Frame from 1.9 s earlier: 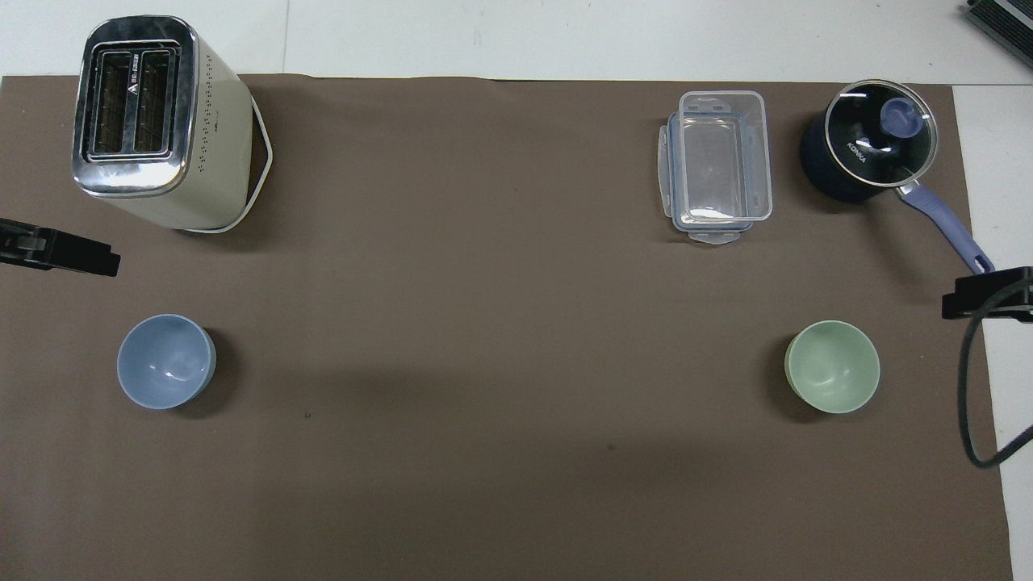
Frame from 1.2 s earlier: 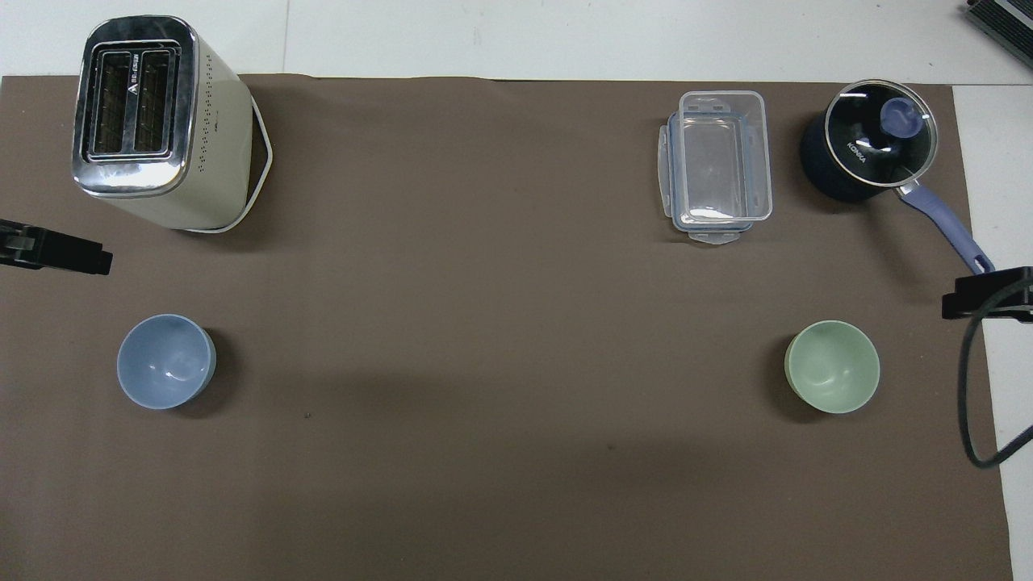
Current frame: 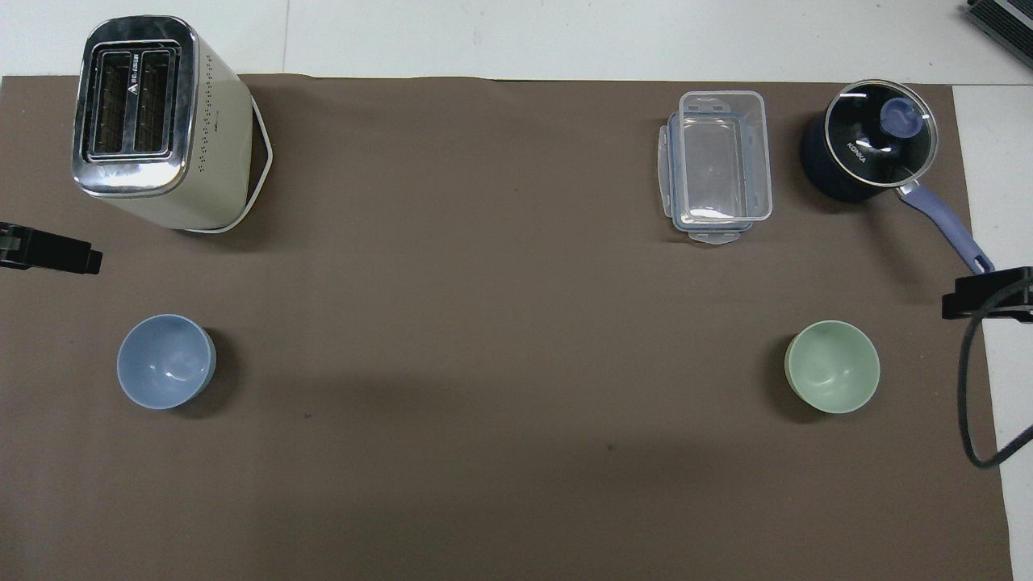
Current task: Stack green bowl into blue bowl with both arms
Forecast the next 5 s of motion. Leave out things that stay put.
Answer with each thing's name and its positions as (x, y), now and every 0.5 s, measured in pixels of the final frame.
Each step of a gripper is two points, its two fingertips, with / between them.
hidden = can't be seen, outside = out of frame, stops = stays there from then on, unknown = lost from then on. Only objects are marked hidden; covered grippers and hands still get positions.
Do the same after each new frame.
robot's left gripper: (88, 260)/outside (84, 260)/outside (68, 260)/outside (63, 258)/outside (94, 270)/(16, 266) (129, 299)/(59, 297) (137, 325)/(79, 326) (141, 342)/(89, 345) (146, 348)/(96, 351) (145, 353)/(123, 354) (137, 354)/(134, 354)

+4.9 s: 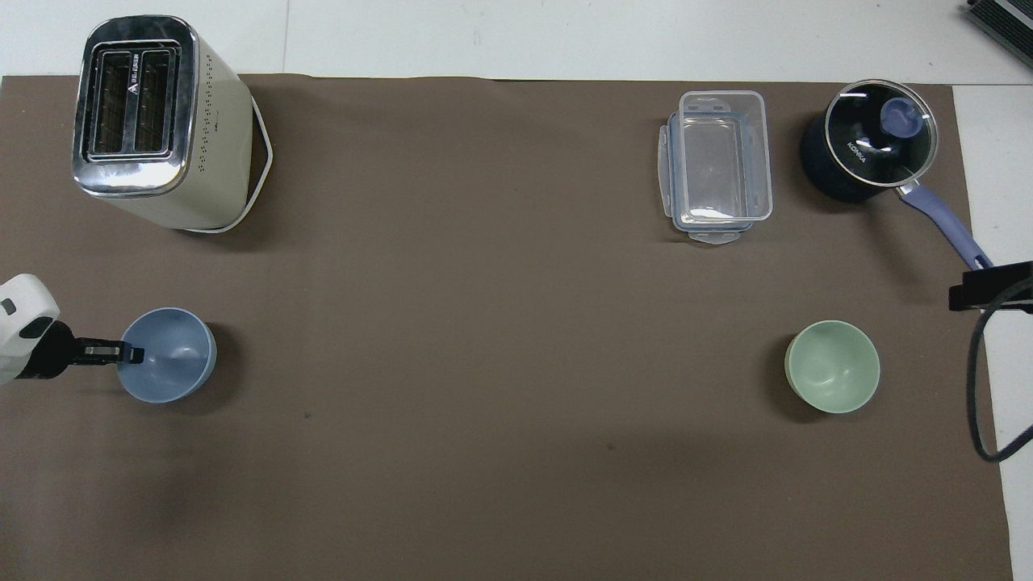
blue bowl: (166, 355) (191, 350) (329, 342) (443, 363) (500, 385) (513, 389) stops
green bowl: (833, 366) (833, 366) (833, 366) (833, 366) (833, 366) (833, 366) (833, 366) (833, 366) (832, 366) (841, 358) (783, 328)
robot's left gripper: (136, 353)/(134, 353) (160, 345)/(158, 345) (277, 339)/(274, 339) (426, 369)/(423, 369) (466, 380)/(464, 380) (489, 383)/(461, 383) (454, 341)/(394, 339) (308, 277)/(238, 273) (191, 246)/(109, 243) (132, 248)/(44, 244) (125, 258)/(37, 251)
robot's right gripper: outside/(964, 295) outside/(962, 296) outside/(962, 296) outside/(964, 301) outside/(957, 313) (1021, 311)/(940, 317) (948, 322)/(882, 333) (910, 354)/(853, 366) (890, 364)/(861, 370) (876, 362)/(873, 362) (844, 313)/(841, 313)

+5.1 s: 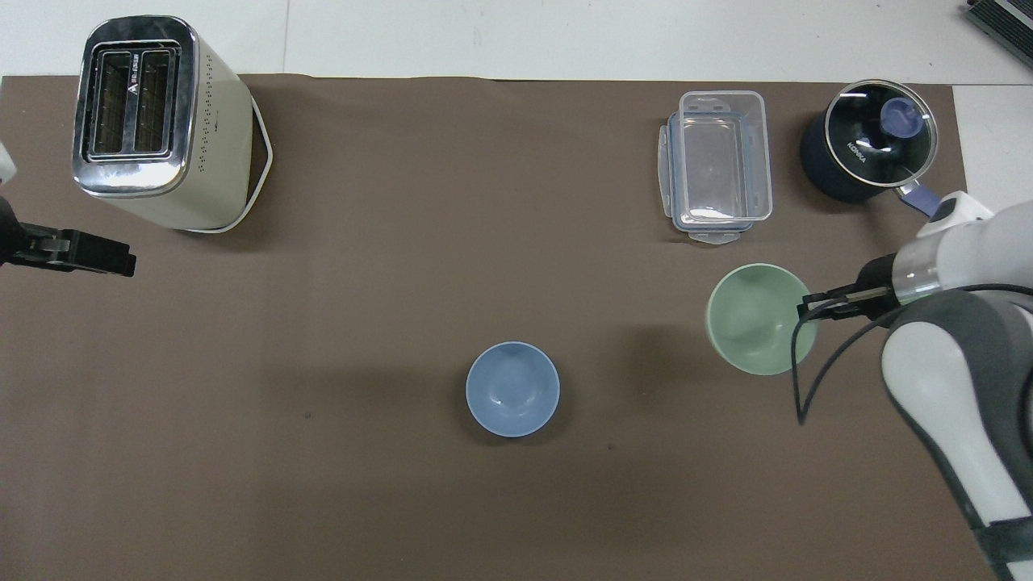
green bowl: (762, 320) (624, 350) (543, 373) (517, 390) stops
robot's left gripper: (124, 263)/(37, 255) (117, 266)/(30, 258) (103, 286)/(16, 275) stops
robot's right gripper: (812, 309)/(809, 310) (677, 341)/(674, 341) (588, 371)/(585, 371) (572, 381)/(570, 382) (563, 392)/(560, 393) (560, 384)/(557, 385) (562, 381)/(552, 383) (589, 356)/(530, 361) (702, 295)/(632, 293) (861, 289)/(783, 274) (1013, 288)/(919, 275)

